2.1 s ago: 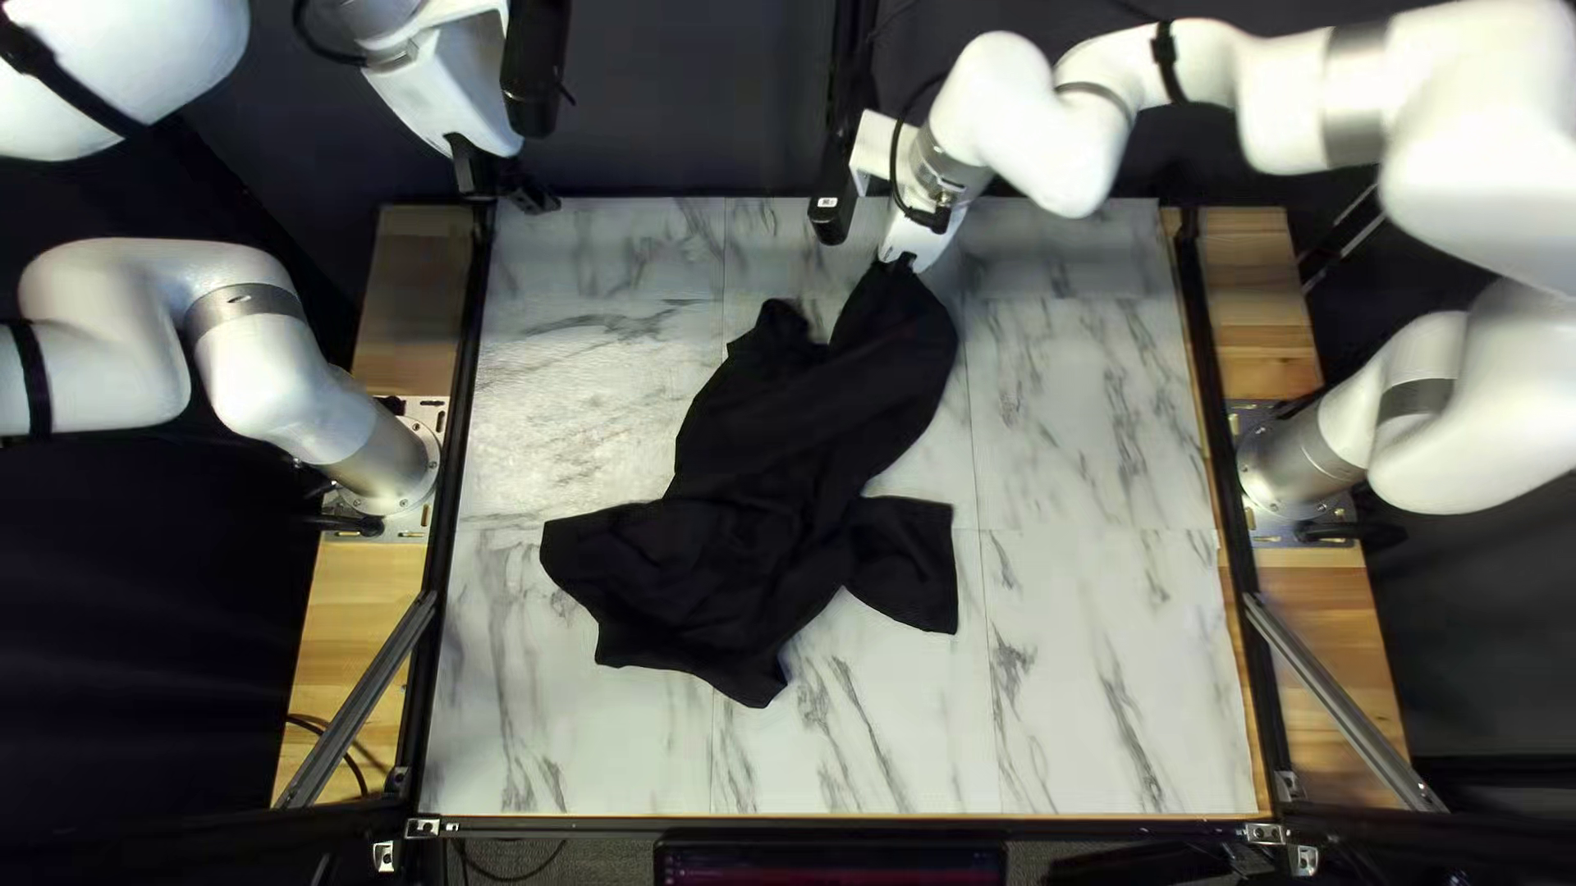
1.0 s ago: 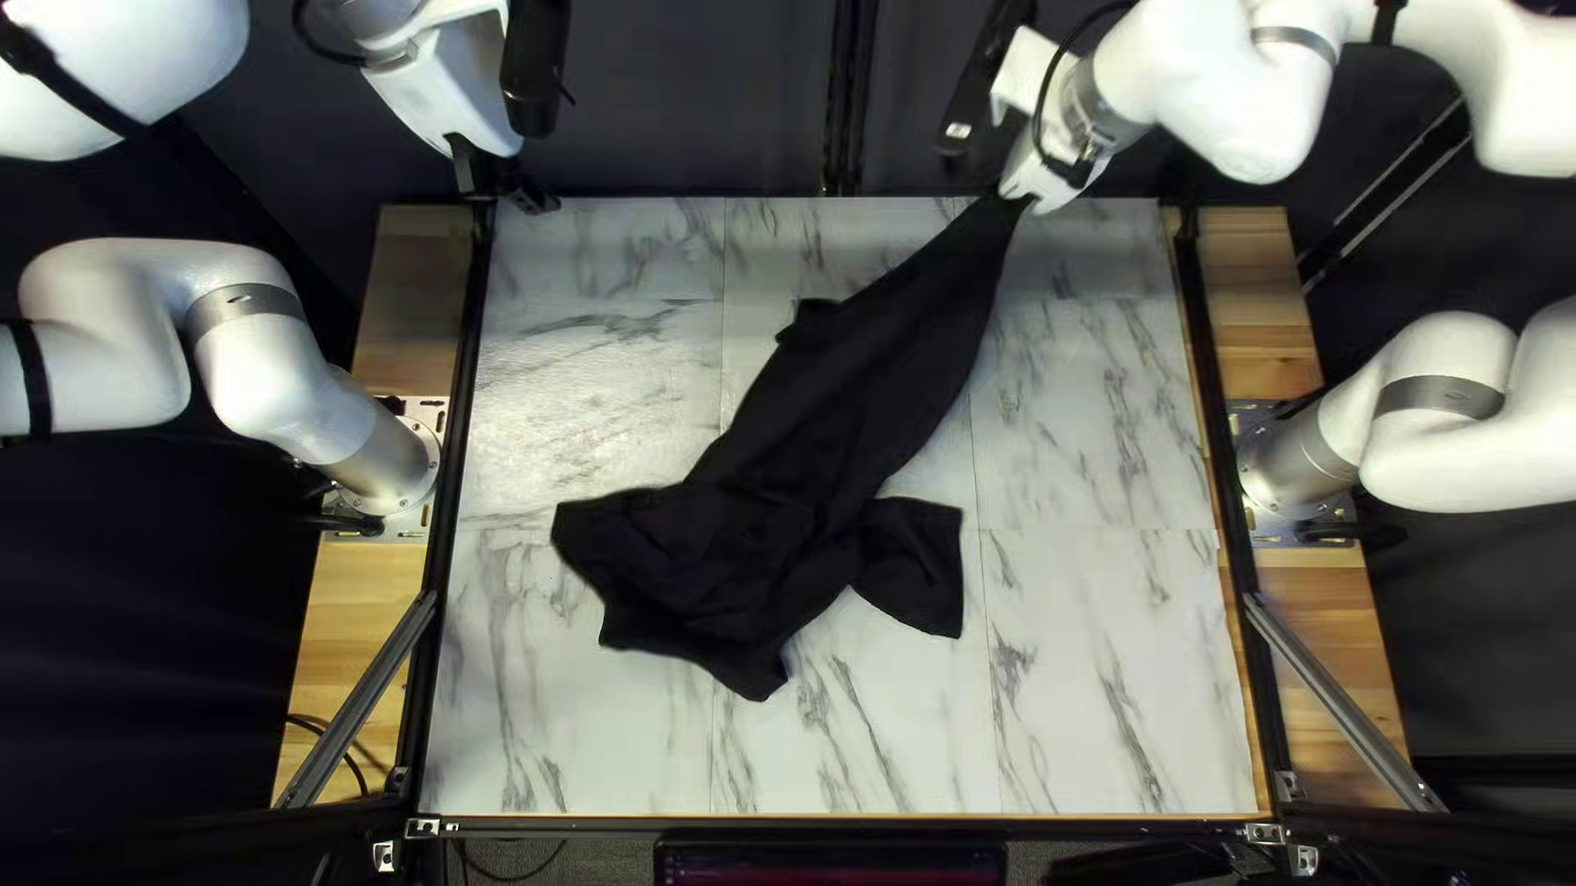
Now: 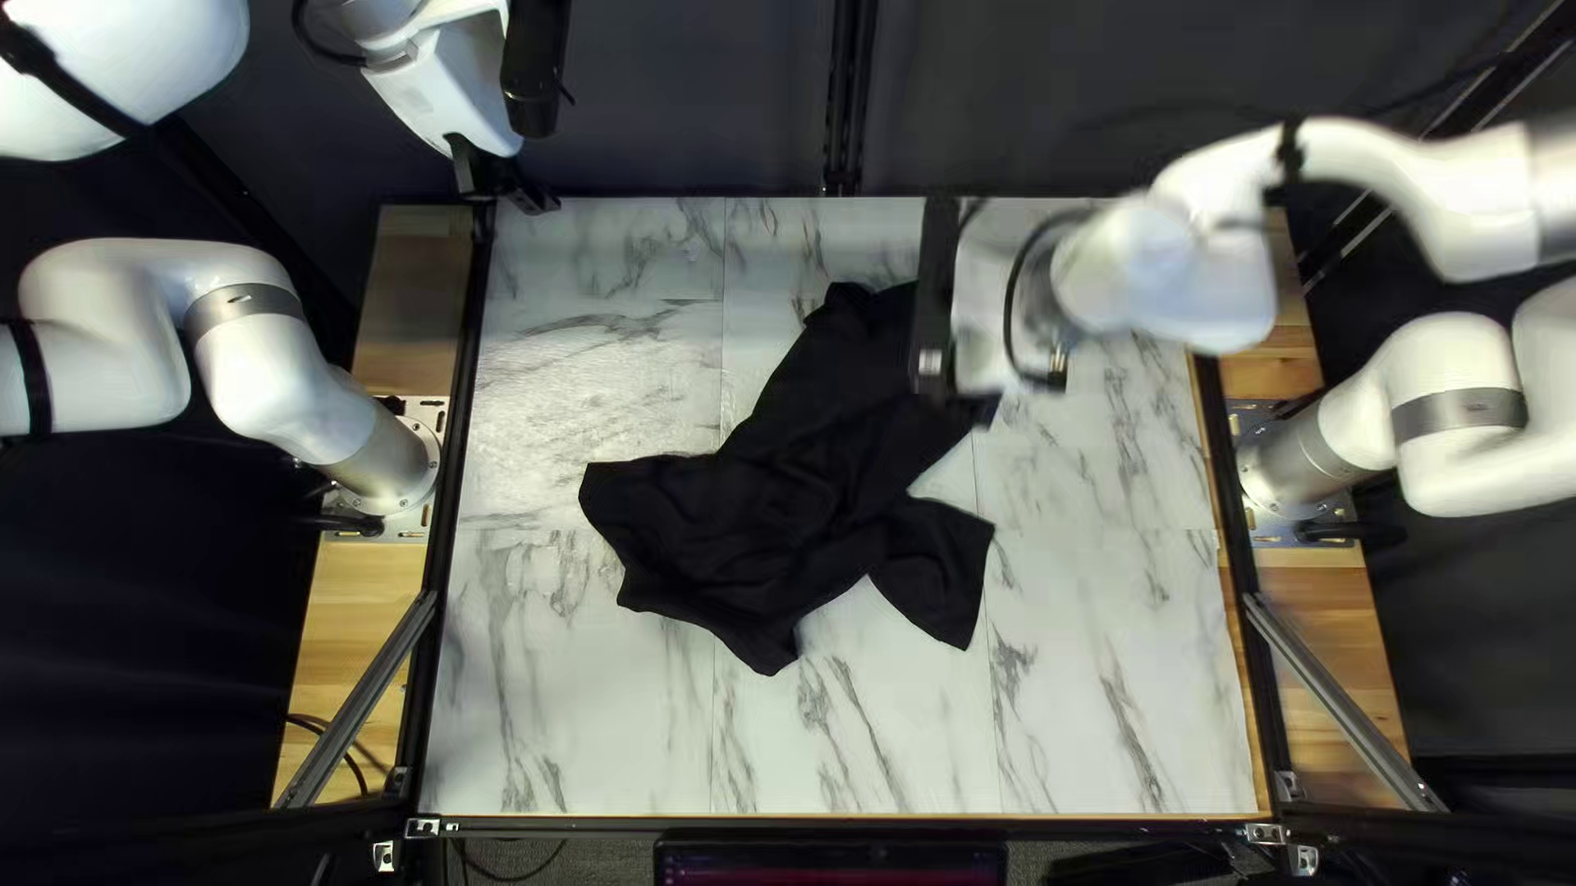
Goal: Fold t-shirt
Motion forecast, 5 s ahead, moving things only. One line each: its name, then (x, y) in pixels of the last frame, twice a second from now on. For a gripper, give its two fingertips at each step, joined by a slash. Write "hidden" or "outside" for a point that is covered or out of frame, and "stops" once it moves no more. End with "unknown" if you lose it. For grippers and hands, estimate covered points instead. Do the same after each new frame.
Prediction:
black t-shirt: (810, 473) (810, 473) (810, 473) (813, 471) (834, 470) (883, 489) (912, 514) stops
right gripper: (975, 394)/(985, 426) (909, 498)/(927, 535) (874, 513)/(891, 545) (883, 523)/(890, 535) (943, 513)/(950, 525) (1039, 551)/(1047, 563) (1080, 624)/(1093, 646) (1085, 594)/(1111, 625) (1060, 454)/(1095, 474) (1108, 332)/(1149, 348) (1240, 264)/(1289, 292)

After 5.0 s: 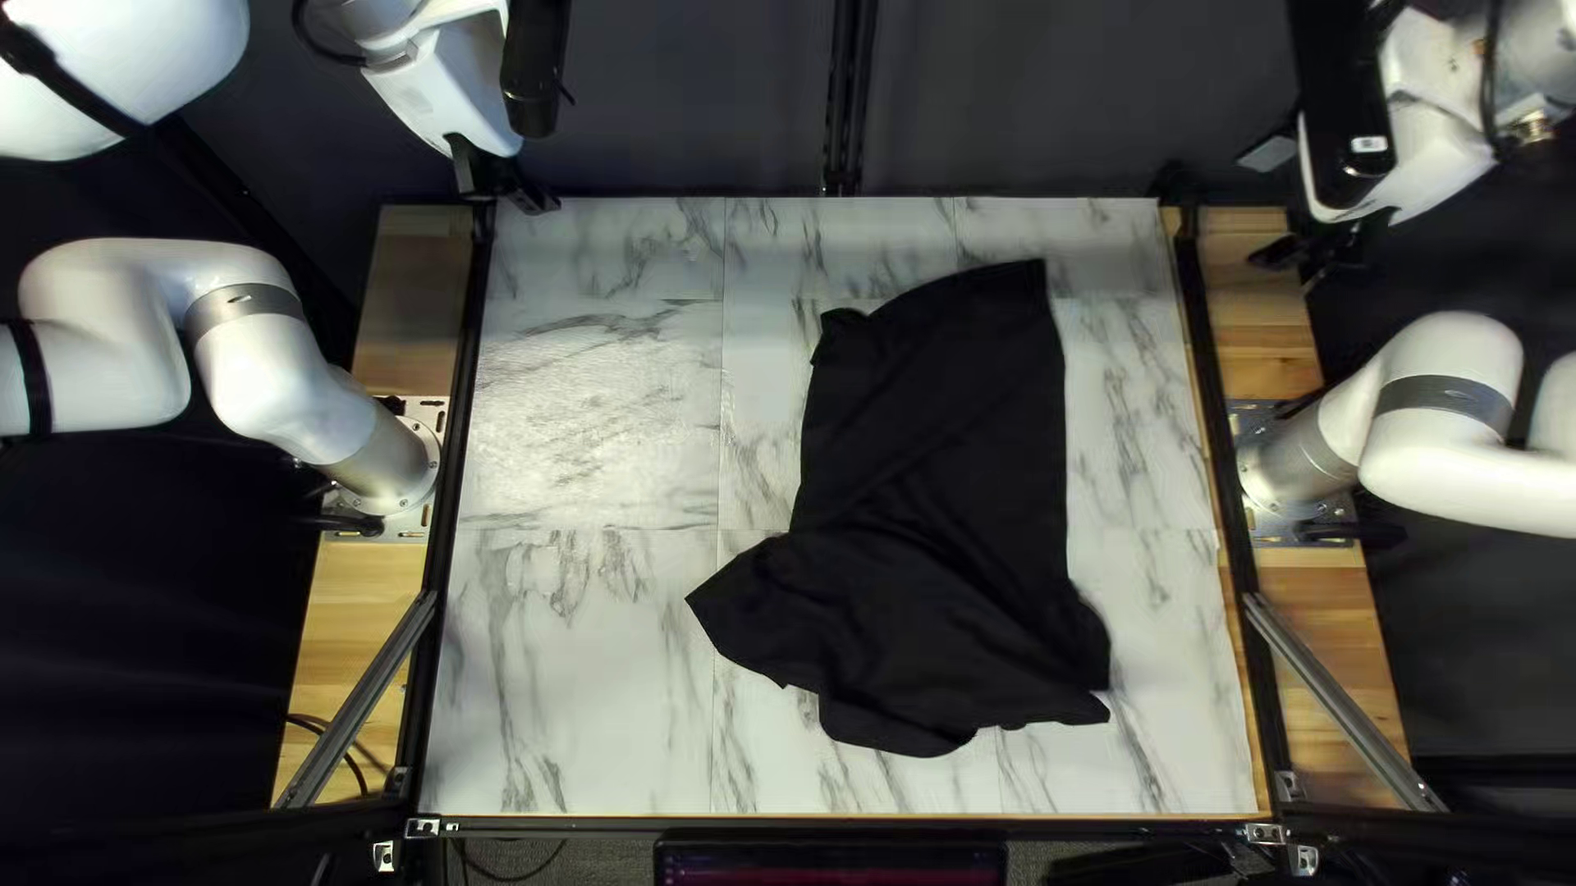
left gripper: (529, 209)/(554, 202) (529, 209)/(554, 202) (666, 228)/(688, 223) (788, 269)/(809, 267) (798, 317)/(820, 317) (803, 370)/(818, 351) (810, 394)/(818, 364) (822, 391)/(826, 369) (817, 357)/(820, 350) (790, 308)/(795, 301) (778, 268)/(783, 261)

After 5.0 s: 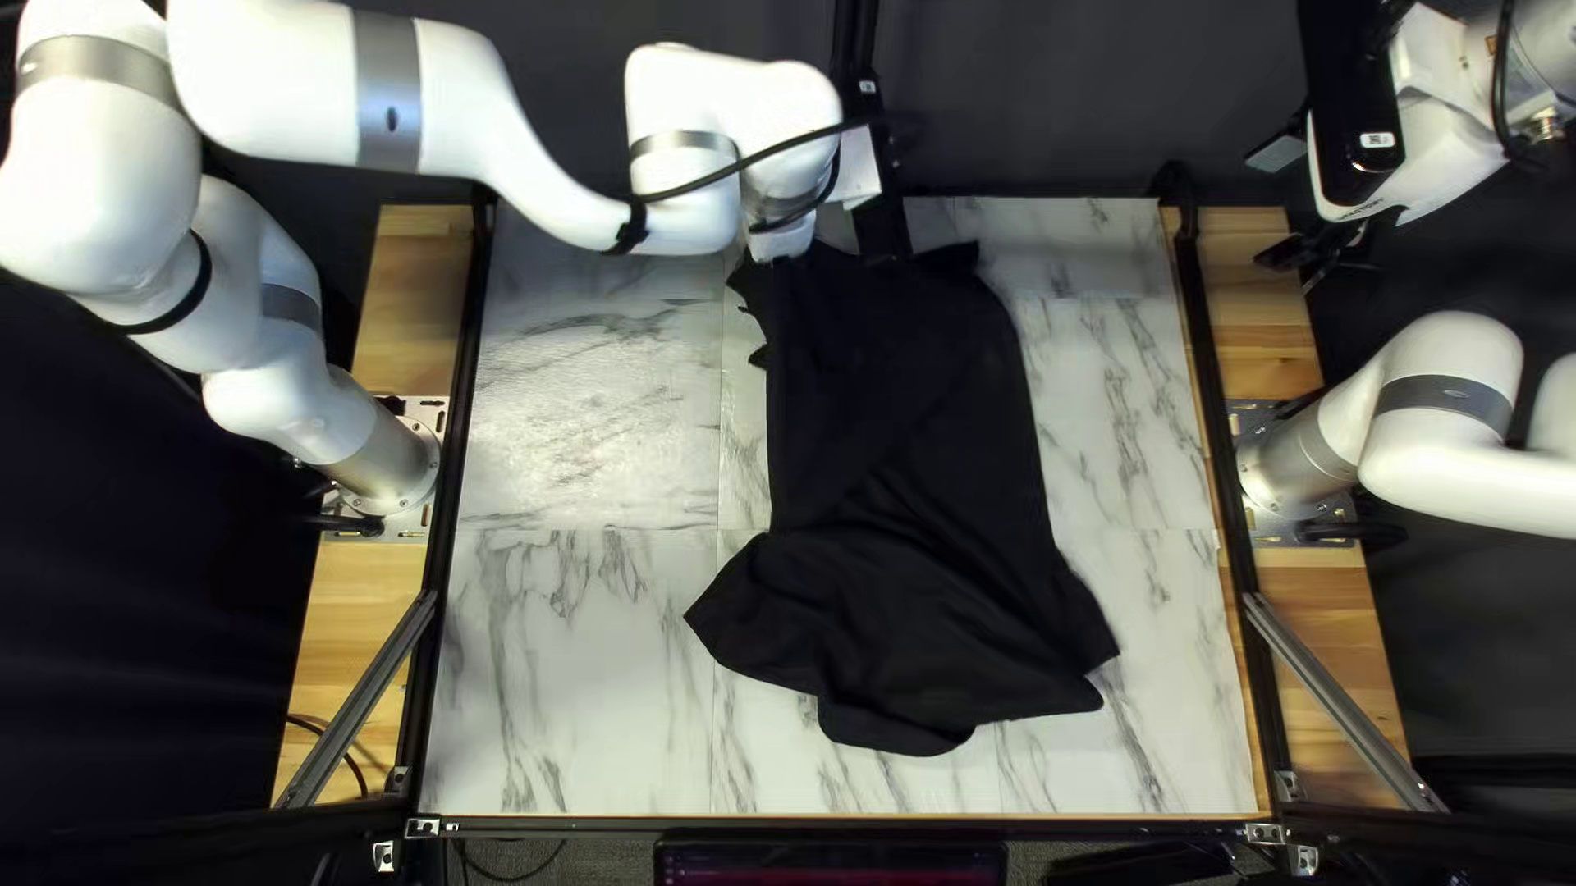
black t-shirt: (899, 507) (894, 502) (894, 502) (894, 502) (894, 502) (894, 502) (894, 502) (894, 502) (885, 502) (870, 502) (861, 503)
left gripper: (778, 268)/(783, 261) (794, 276)/(795, 254) (768, 404)/(774, 381) (742, 532)/(754, 507) (721, 630)/(744, 594) (707, 693)/(746, 634) (752, 668)/(777, 620) (761, 642)/(770, 623) (735, 594)/(740, 584) (707, 587)/(712, 577) (687, 613)/(696, 595)

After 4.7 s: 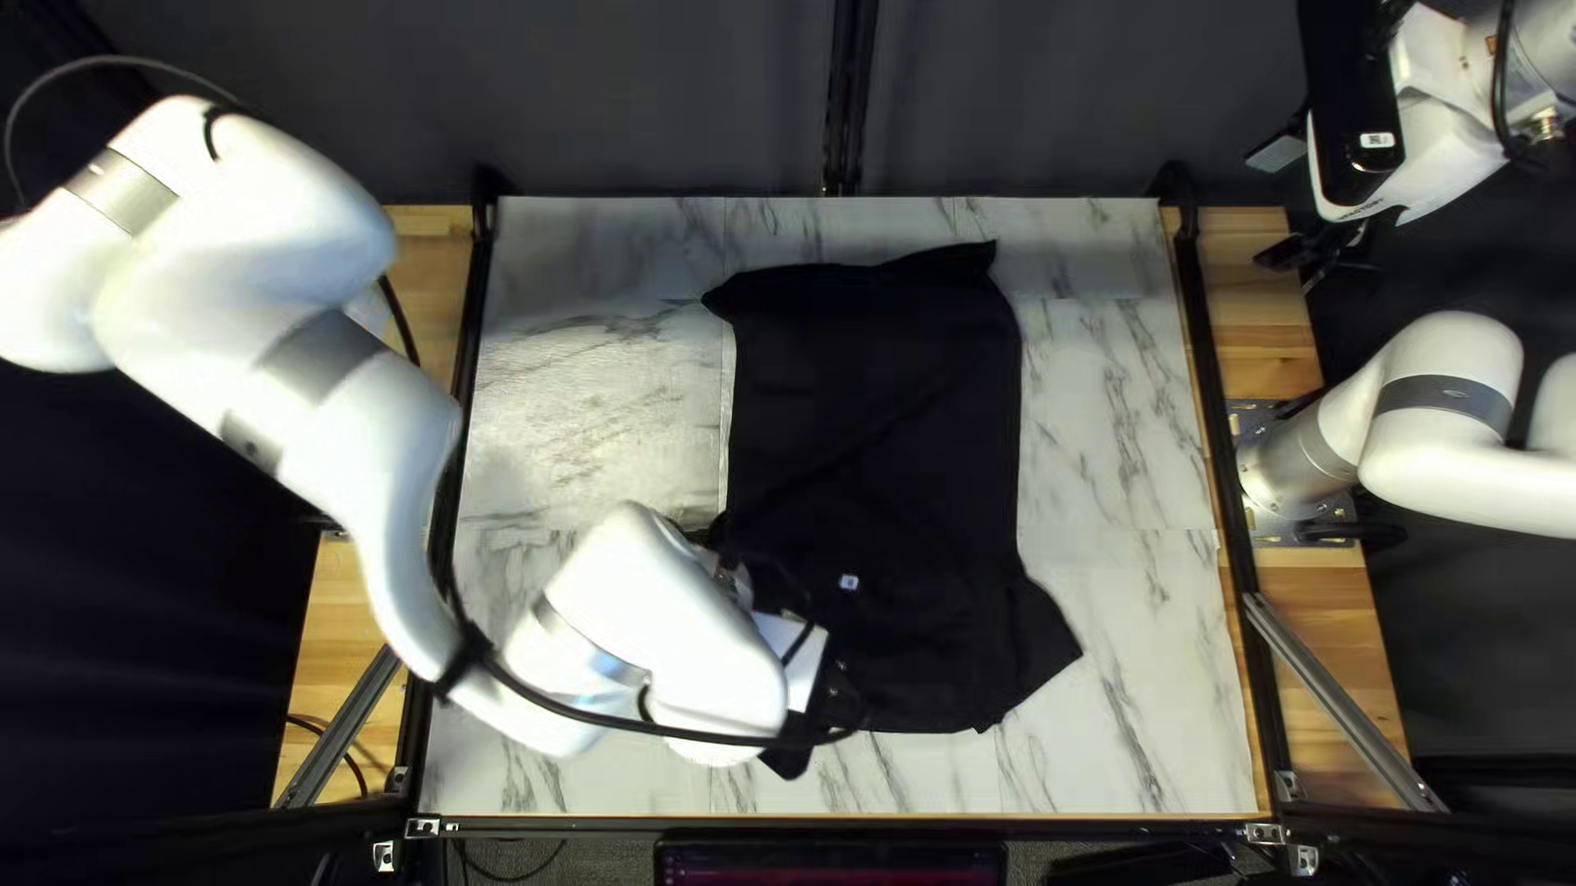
left gripper: (699, 598)/(704, 588) (681, 621)/(692, 599) (663, 636)/(683, 607) (646, 638)/(678, 612) (618, 614)/(658, 589) (590, 593)/(626, 570) (654, 628)/(685, 598) (747, 681)/(772, 642) (757, 709)/(779, 671) (771, 702)/(788, 667) (774, 683)/(786, 658)

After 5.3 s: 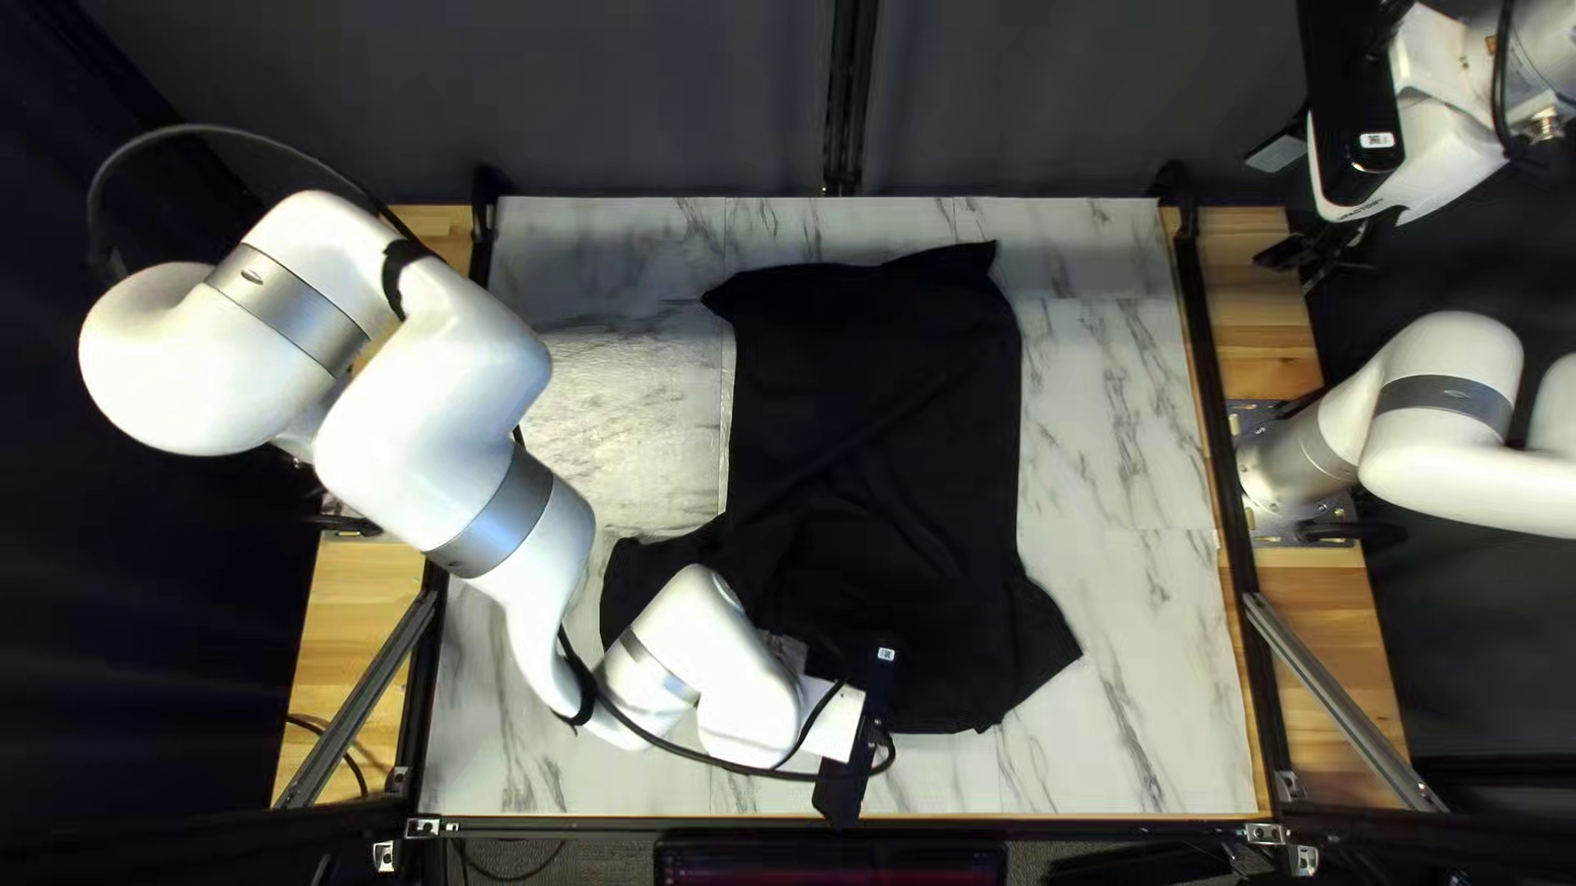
left gripper: (776, 669)/(783, 655) (775, 653)/(785, 631) (753, 684)/(771, 653) (756, 675)/(774, 644) (747, 672)/(763, 643) (714, 695)/(732, 666) (685, 714)/(703, 685) stops

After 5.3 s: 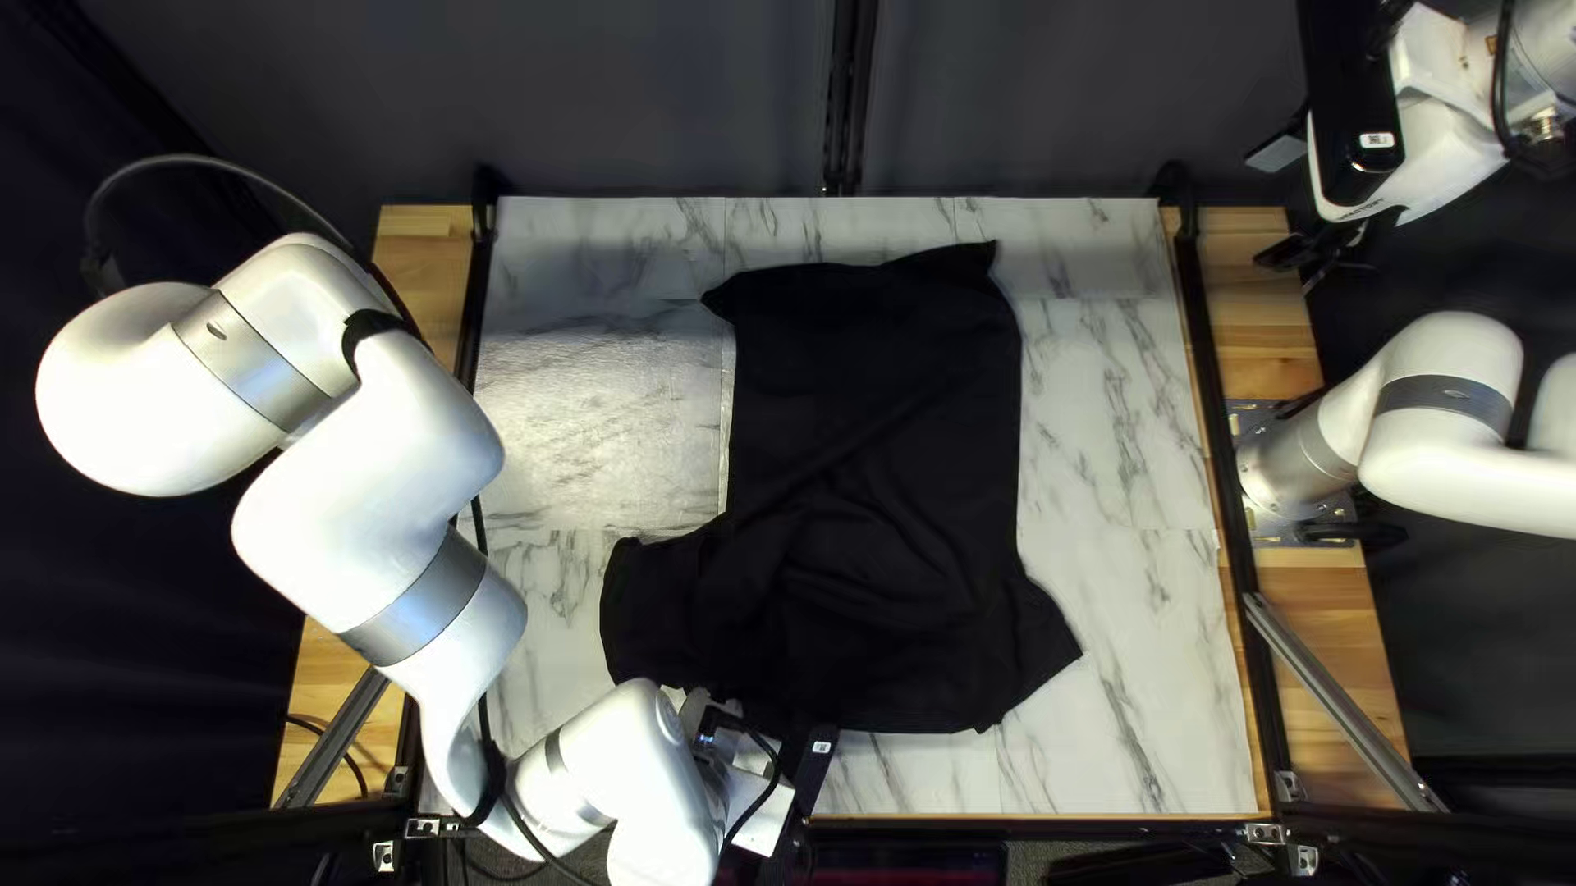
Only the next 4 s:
left gripper: (687, 716)/(704, 692) (687, 714)/(704, 689) (685, 705)/(702, 680) (692, 678)/(699, 665) (707, 685)/(714, 673) (732, 694)/(740, 681) (718, 699)/(732, 682) (674, 682)/(705, 668) (668, 682)/(697, 656)

